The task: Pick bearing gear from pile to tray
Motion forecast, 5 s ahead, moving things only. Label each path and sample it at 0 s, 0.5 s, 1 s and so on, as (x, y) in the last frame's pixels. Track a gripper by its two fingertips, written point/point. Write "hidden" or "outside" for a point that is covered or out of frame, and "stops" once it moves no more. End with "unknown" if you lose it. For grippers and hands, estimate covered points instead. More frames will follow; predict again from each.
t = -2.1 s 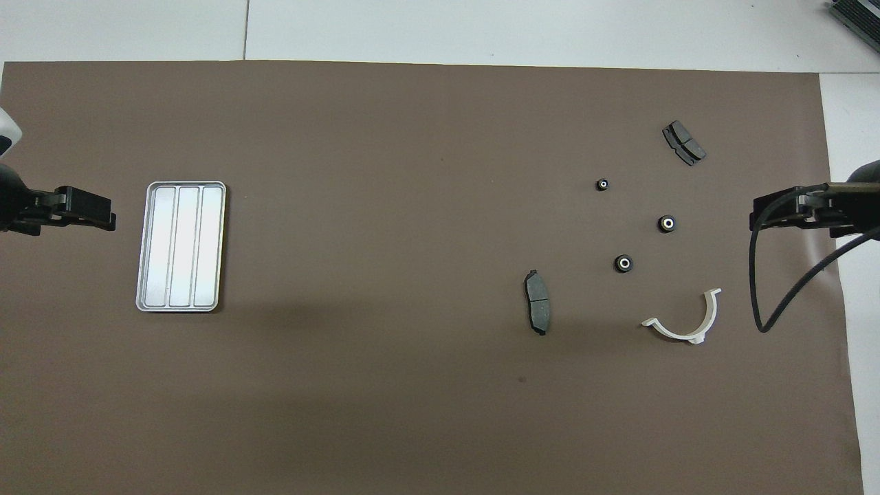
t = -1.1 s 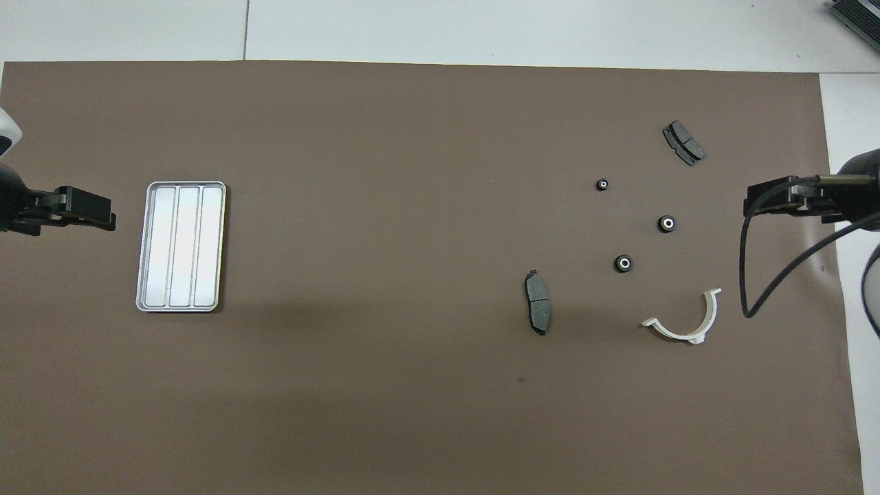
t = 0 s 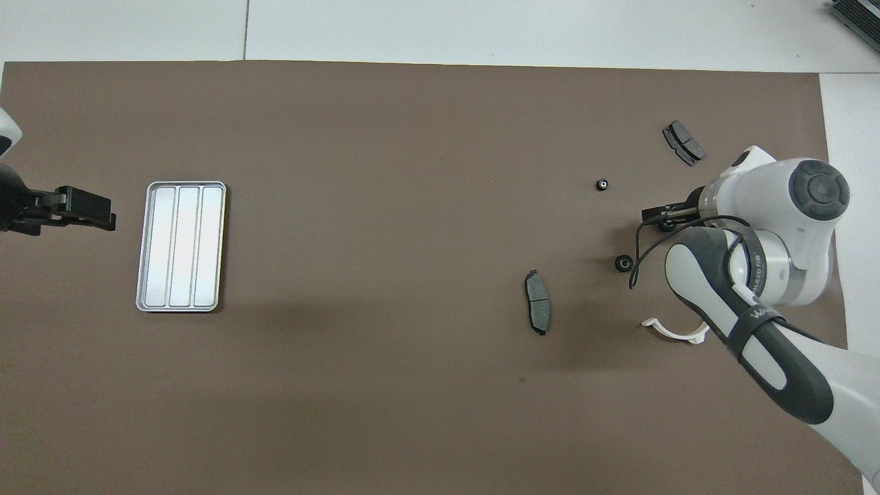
black bearing gear: (667, 224) (667, 224) (663, 219) (659, 208) hidden hidden hidden hidden (403, 228) stops
robot's left gripper: (106, 221)/(35, 226) (106, 221)/(35, 226) (106, 221)/(35, 226) (106, 221)/(35, 226) (106, 221)/(35, 226) (106, 221)/(35, 226) (106, 221)/(35, 226) (105, 214)/(33, 219) (224, 195)/(158, 206) (375, 191)/(319, 204) (417, 172)/(369, 182)
robot's right gripper: (695, 210)/(649, 216) (681, 217)/(651, 222) (675, 216)/(658, 219) (626, 182)/(607, 180) (490, 199)/(471, 194) (417, 213)/(400, 209) (415, 225)/(393, 221) (478, 197)/(428, 182) (623, 172)/(567, 164) (658, 212)/(610, 223) (645, 243)/(604, 258)

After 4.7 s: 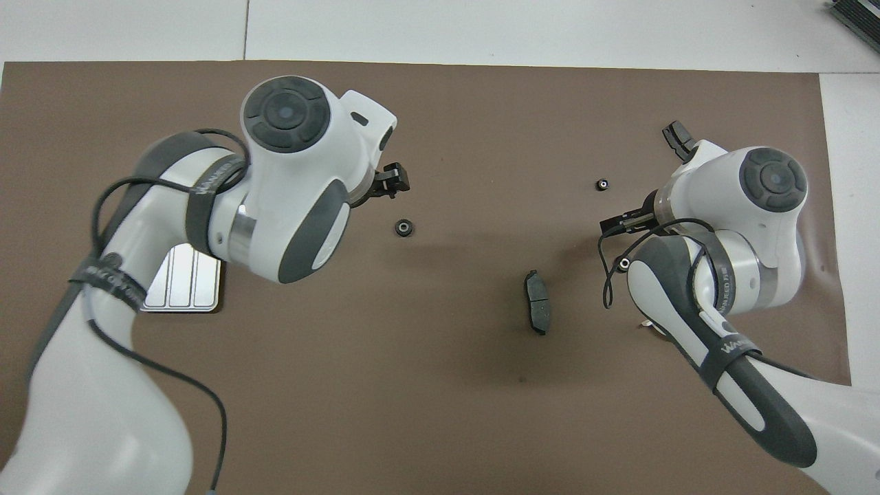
black bearing gear: (403, 228) (403, 228) hidden hidden hidden hidden hidden (266, 176) (170, 219) (153, 237) (167, 235)
robot's left gripper: (411, 180)/(359, 192) (415, 182)/(368, 190) (425, 214)/(381, 218) (418, 216)/(383, 215) (412, 221)/(385, 218) (406, 222)/(390, 220) (357, 192)/(339, 191) (225, 167)/(207, 167) (147, 215)/(129, 215) (156, 233)/(138, 233) (179, 227)/(162, 227)
robot's right gripper: (650, 227)/(605, 240) (646, 252)/(610, 267) (640, 262)/(616, 271) (637, 259)/(614, 266) (637, 256)/(614, 264) (633, 258)/(617, 263) (639, 243)/(621, 246) (622, 206)/(600, 204) (477, 213)/(457, 207) (409, 239)/(391, 235) (423, 234)/(390, 227)

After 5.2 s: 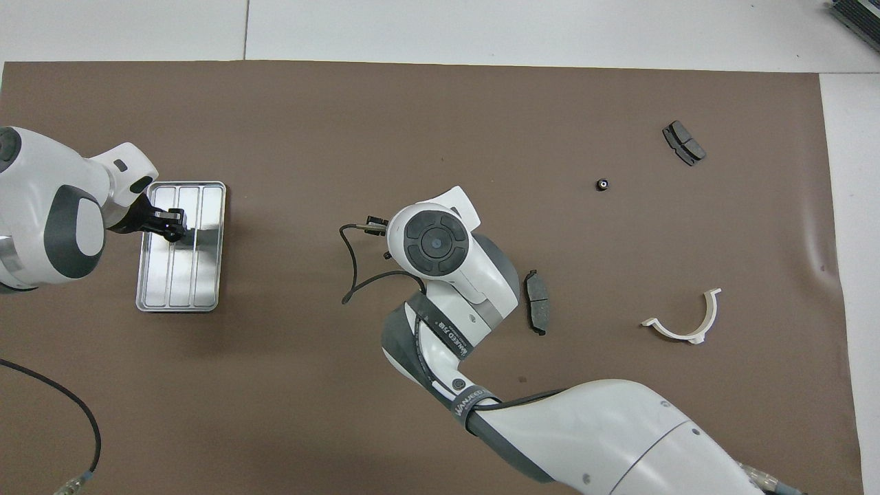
black bearing gear: hidden (407, 238) (407, 238) (407, 238) (407, 238) hidden hidden hidden (216, 210) (181, 248) hidden
robot's left gripper: (182, 224)/(154, 224) (235, 193)/(186, 197) (372, 206)/(324, 215) (423, 210)/(376, 213) (427, 220)/(382, 221) (422, 229)/(398, 229) (415, 231)/(398, 231) (329, 176)/(311, 179) (217, 195)/(198, 197) (192, 252)/(174, 252) (206, 242)/(157, 242)
robot's right gripper: (445, 219)/(397, 206) (581, 165)/(527, 150) (649, 169)/(596, 173) (640, 172)/(593, 180) (618, 178)/(593, 182) (616, 181)/(592, 185) (607, 180)/(595, 182) (612, 172)/(600, 173) (558, 172)/(544, 171) (424, 219)/(411, 216) (405, 233)/(387, 229)

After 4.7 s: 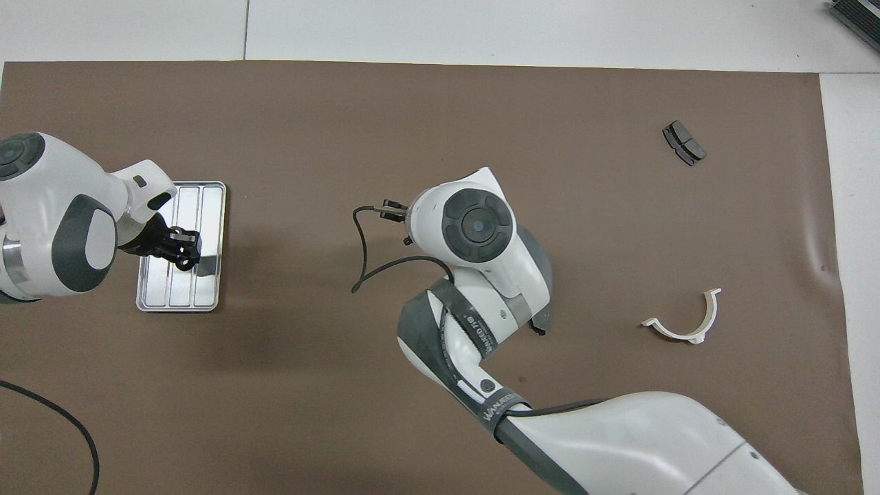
small black bearing gear: hidden (392, 237) hidden hidden hidden hidden hidden (259, 183) (209, 201) (194, 217) (194, 220)
robot's left gripper: (202, 258)/(166, 258) (234, 218)/(185, 223) (360, 200)/(312, 210) (419, 215)/(372, 218) (406, 225)/(372, 226) (395, 228)/(380, 228) (392, 229)/(380, 229) (299, 181)/(287, 183) (205, 193)/(194, 193) (201, 210)/(178, 211) (169, 195)/(114, 196)
robot's right gripper: (401, 234)/(389, 231) (425, 221)/(389, 211) (575, 148)/(522, 133) (699, 143)/(636, 128) (781, 179)/(708, 159) outside/(828, 207) outside/(833, 231) outside/(823, 234) outside/(824, 234) outside/(815, 231) outside/(807, 233)

